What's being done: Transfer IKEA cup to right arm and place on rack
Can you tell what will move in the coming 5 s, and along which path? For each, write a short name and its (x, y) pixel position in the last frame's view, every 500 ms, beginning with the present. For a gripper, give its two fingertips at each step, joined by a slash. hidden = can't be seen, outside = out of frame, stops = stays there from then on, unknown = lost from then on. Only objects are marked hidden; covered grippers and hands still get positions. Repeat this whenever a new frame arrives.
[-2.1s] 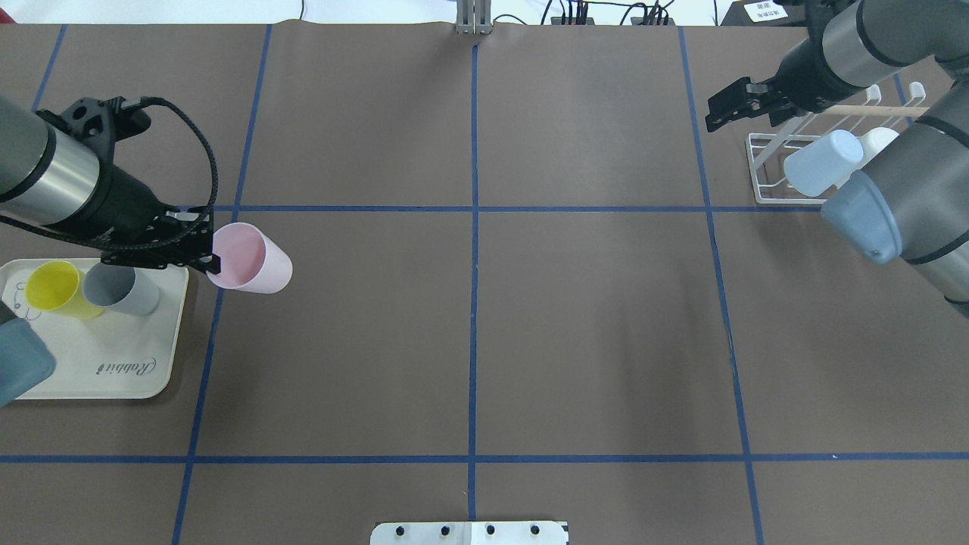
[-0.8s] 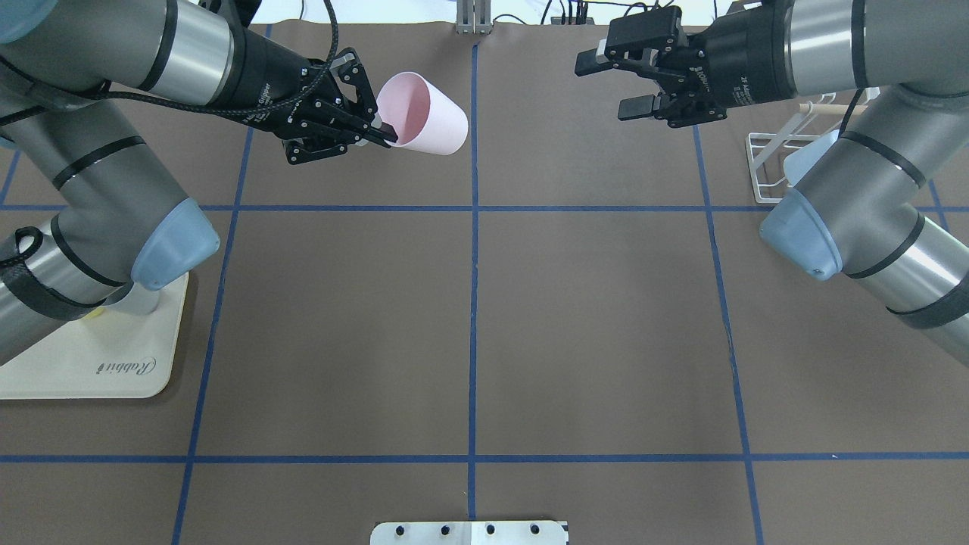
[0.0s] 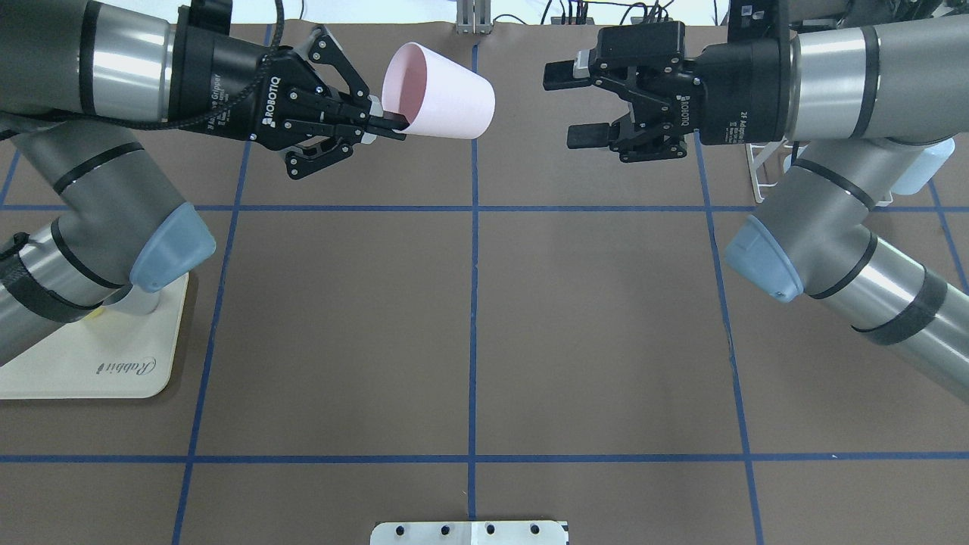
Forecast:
pink cup: (438, 94) (429, 77) (426, 61) (433, 52) (447, 59) (460, 67) (473, 76) (477, 76) (482, 74) (486, 72) (491, 72)
robot's left gripper: (406, 129)/(407, 127) (391, 125)/(392, 122) (391, 106)/(391, 103) (401, 101)/(401, 97) (415, 101)/(414, 97) (431, 118)/(430, 115) (443, 127)/(443, 123) (447, 129)/(447, 125) (446, 131)/(446, 127) (437, 175)/(429, 81) (375, 152)/(359, 39)
robot's right gripper: (546, 80)/(567, 135) (533, 55)/(537, 124) (519, 63)/(517, 133) (535, 37)/(517, 116) (522, 34)/(502, 116) (514, 37)/(496, 118) (508, 37)/(490, 119) (502, 40)/(486, 117) (505, 56)/(491, 113) (507, 56)/(492, 112) (523, 42)/(507, 98)

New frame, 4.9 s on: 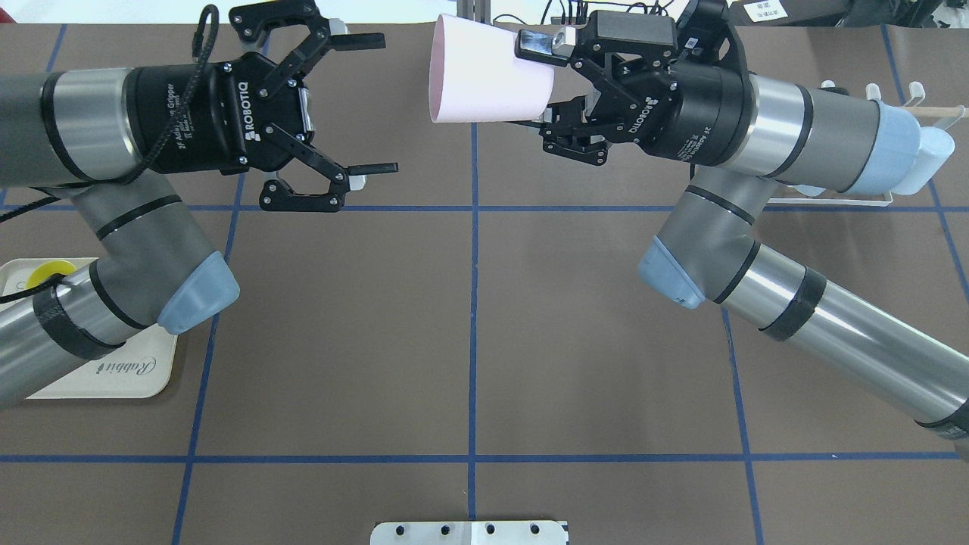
pink cup: (489, 71) (497, 74) (526, 62) (607, 30) (691, 19) (772, 20) (847, 23) (859, 29) (842, 47) (835, 58) (833, 64)
robot's left gripper: (396, 160)/(382, 44) (337, 154)/(334, 55) (262, 113)/(278, 34) (171, 113)/(194, 51) (110, 104)/(141, 54) (74, 105)/(112, 65) (34, 98)/(82, 66) (15, 107)/(64, 76) (7, 113)/(57, 81) stops
robot's right gripper: (518, 47)/(501, 103) (520, 52)/(516, 95) (526, 51)/(543, 80) (611, 2)/(635, 25) outside outside/(806, 2) (838, 12)/(883, 8) (848, 21)/(892, 17) (827, 38)/(869, 33) (819, 49)/(860, 44) (819, 55)/(859, 50)

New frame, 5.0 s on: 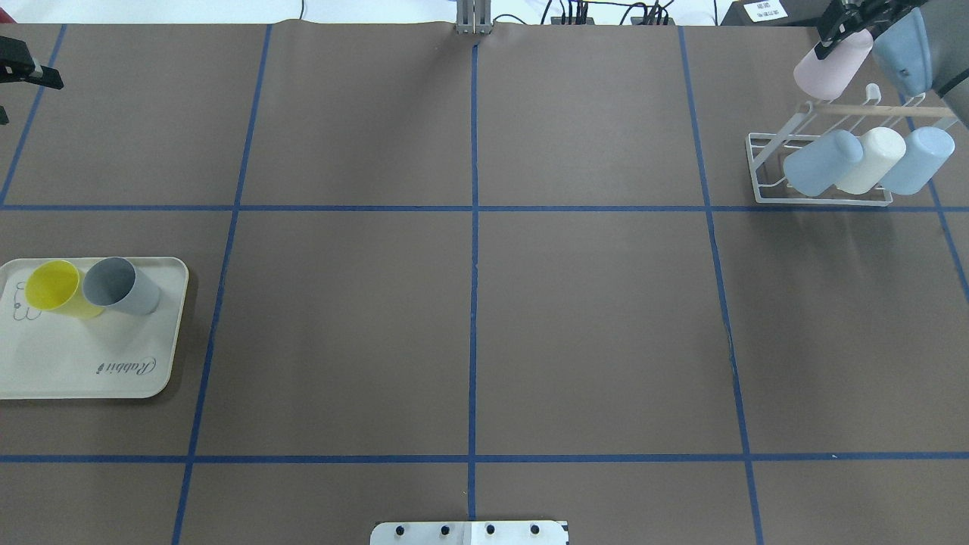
pink cup: (833, 64) (831, 72) (824, 88) (813, 106) stops
yellow cup: (67, 289) (67, 289) (67, 289) (67, 289) (67, 289) (67, 289) (67, 289) (67, 289) (67, 289) (66, 290) (51, 271)
robot's left gripper: (8, 113)/(58, 81) (9, 113)/(59, 81) (8, 113)/(59, 80) (7, 118)/(59, 85) outside/(53, 148) outside/(3, 233) outside/(4, 256) outside/(33, 270) (5, 282)/(58, 284) (35, 291)/(48, 291) (40, 283)/(41, 283)
robot's right gripper: (819, 56)/(859, 50) (818, 65)/(858, 60) (812, 81)/(850, 75) (805, 77)/(859, 68) (821, 58)/(877, 49) (839, 68)/(899, 58) (844, 79)/(904, 69) (834, 87)/(894, 77) (828, 92)/(888, 81) (827, 95)/(886, 84) (841, 119)/(900, 110)

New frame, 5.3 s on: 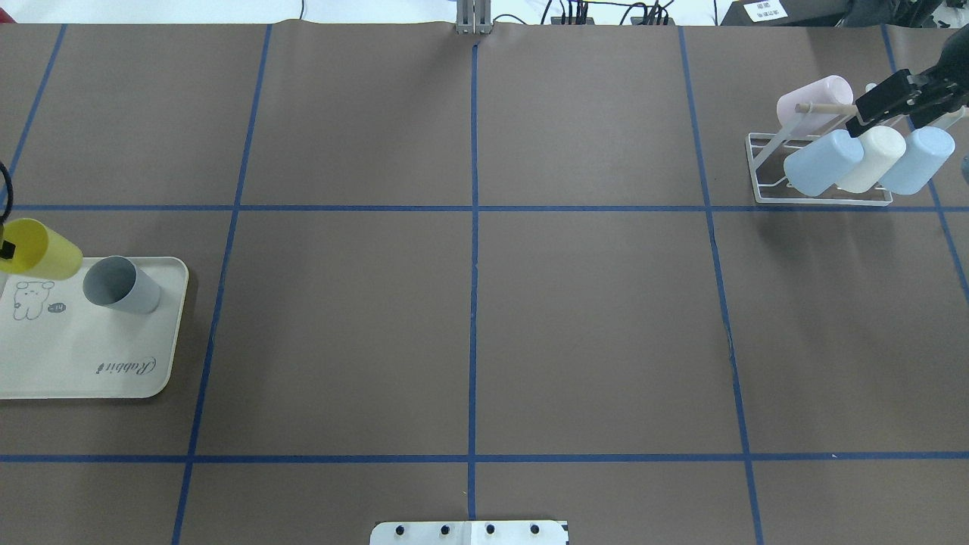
yellow cup: (36, 250) (51, 176) (133, 124) (258, 123) (384, 121) (421, 125) (439, 130) (452, 146) (436, 137) (423, 117) (427, 116)
robot's left gripper: (11, 251)/(13, 251) (4, 178)/(6, 178) (116, 122)/(118, 121) (276, 126)/(277, 124) (370, 151)/(371, 148) (421, 154)/(422, 151) (426, 158)/(426, 155) (433, 194)/(433, 191) (414, 184)/(414, 181) (407, 165)/(407, 162) (413, 163)/(412, 160)
robot's right gripper: (849, 132)/(908, 123) (815, 150)/(874, 146) (738, 154)/(796, 159) (682, 128)/(733, 149) (641, 132)/(683, 163) (613, 128)/(641, 171) (570, 129)/(578, 186) (524, 124)/(528, 187) (512, 117)/(515, 182) (508, 110)/(507, 177) (496, 105)/(495, 169)

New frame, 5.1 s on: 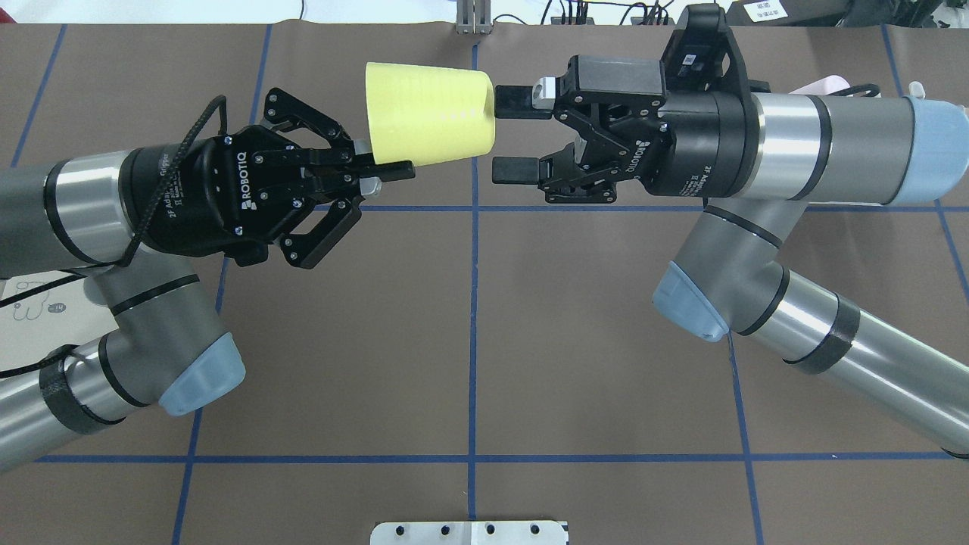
yellow cup: (428, 115) (438, 122) (449, 127) (461, 133) (460, 127) (459, 121) (459, 118) (467, 113) (492, 102) (518, 91) (589, 53)
robot's left gripper: (415, 164)/(414, 161) (424, 171)/(423, 168) (435, 176)/(434, 173) (445, 184)/(445, 180) (444, 173)/(443, 170) (444, 170)/(444, 167) (445, 169)/(445, 166) (447, 180)/(443, 157) (422, 218)/(401, 104) (369, 191)/(347, 85) (333, 177)/(335, 91)
robot's right gripper: (495, 105)/(493, 167) (491, 89)/(487, 157) (490, 83)/(485, 152) (490, 82)/(485, 152) (490, 87)/(484, 156) (487, 93)/(482, 160) (482, 98)/(478, 156) (480, 100)/(476, 153) (487, 98)/(483, 151) (529, 78)/(527, 125) (586, 48)/(599, 82)

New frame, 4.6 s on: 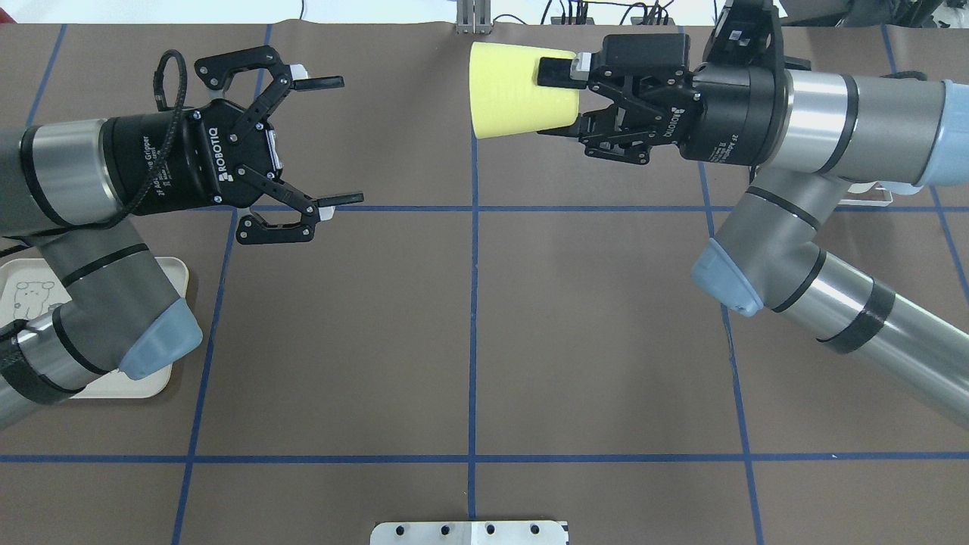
yellow cup: (522, 89) (604, 42) (662, 3) hidden (883, 7) (927, 19) (918, 18) (899, 43) (888, 53) (886, 61) (884, 67)
robot's left gripper: (364, 190)/(345, 86) (325, 170)/(331, 88) (262, 131)/(285, 65) (229, 145)/(257, 90) (213, 149)/(241, 97) (157, 143)/(193, 101) (137, 148)/(173, 109) stops
robot's right gripper: (540, 75)/(539, 119) (599, 37)/(615, 69) outside outside outside (921, 18)/(967, 18) (905, 11)/(949, 10) (886, 38)/(928, 37) (875, 47)/(916, 47) (872, 55)/(913, 55) (872, 60)/(913, 59)

